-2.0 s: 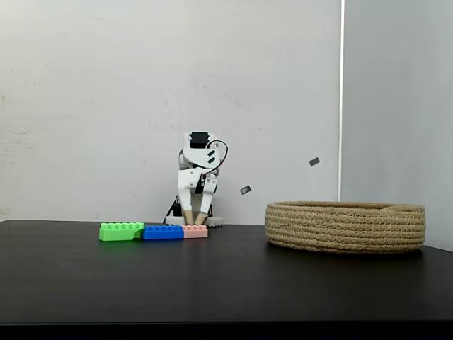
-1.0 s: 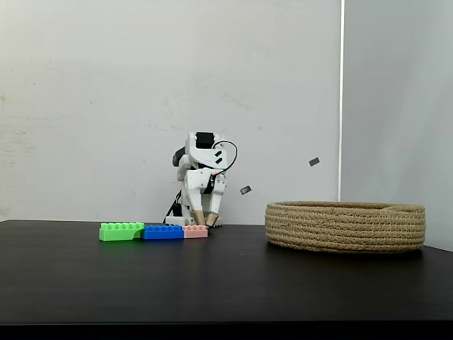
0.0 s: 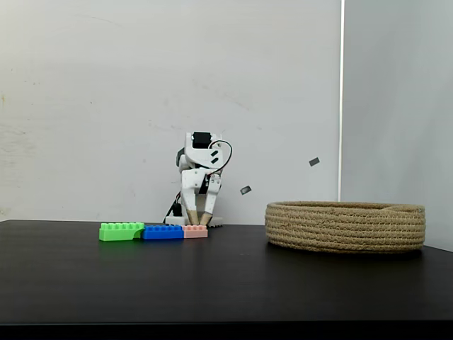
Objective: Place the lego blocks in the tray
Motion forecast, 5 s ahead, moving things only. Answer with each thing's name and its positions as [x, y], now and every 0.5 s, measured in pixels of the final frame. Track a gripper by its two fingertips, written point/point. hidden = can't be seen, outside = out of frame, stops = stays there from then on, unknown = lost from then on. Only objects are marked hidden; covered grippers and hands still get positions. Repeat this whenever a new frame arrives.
pink lego block: [195, 232] [195, 232] [195, 232] [195, 232] [195, 232] [196, 225] [201, 209] [205, 193] [234, 171] [309, 169] hidden
gripper: [202, 243]/[202, 243] [202, 243]/[202, 243] [204, 236]/[204, 236] [209, 213]/[180, 199] [195, 235]/[163, 231] [194, 243]/[163, 240] [193, 252]/[172, 251] [194, 241]/[184, 240] [239, 180]/[232, 175] [314, 177]/[314, 168] [278, 170]/[260, 140]

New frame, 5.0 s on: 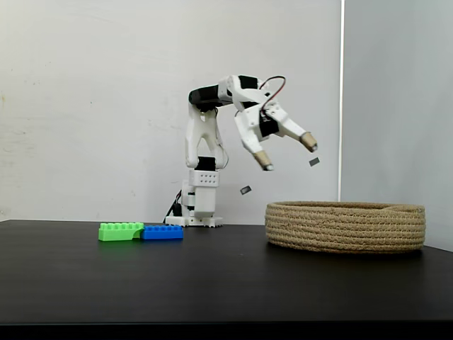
blue lego block: [162, 232] [162, 232] [162, 232] [162, 232] [162, 232] [164, 222] [201, 175] [294, 150] hidden hidden hidden
gripper: [278, 170]/[260, 140] [165, 216]/[121, 204] [173, 223]/[130, 218] [167, 241]/[125, 239] [165, 252]/[127, 251] [169, 255]/[158, 255] [211, 173]/[203, 168] [314, 170]/[313, 163] [284, 165]/[264, 140] [152, 200]/[109, 190] [137, 227]/[92, 222]

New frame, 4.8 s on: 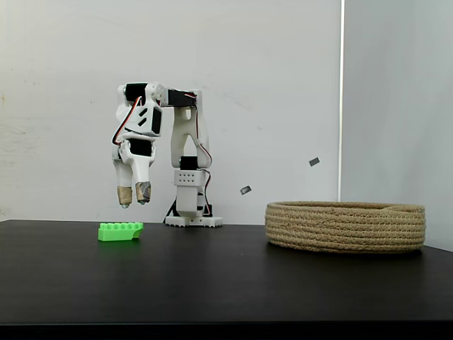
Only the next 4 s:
green lego block: [120, 232] [120, 232] [120, 232] [119, 232] [157, 176] [266, 155] hidden hidden hidden
gripper: [135, 219]/[90, 212] [137, 236]/[93, 233] [126, 248]/[85, 247] [131, 257]/[120, 256] [155, 197]/[146, 192] [289, 159]/[285, 152] [299, 180]/[287, 151] [223, 175]/[223, 174] [202, 233]/[202, 233]

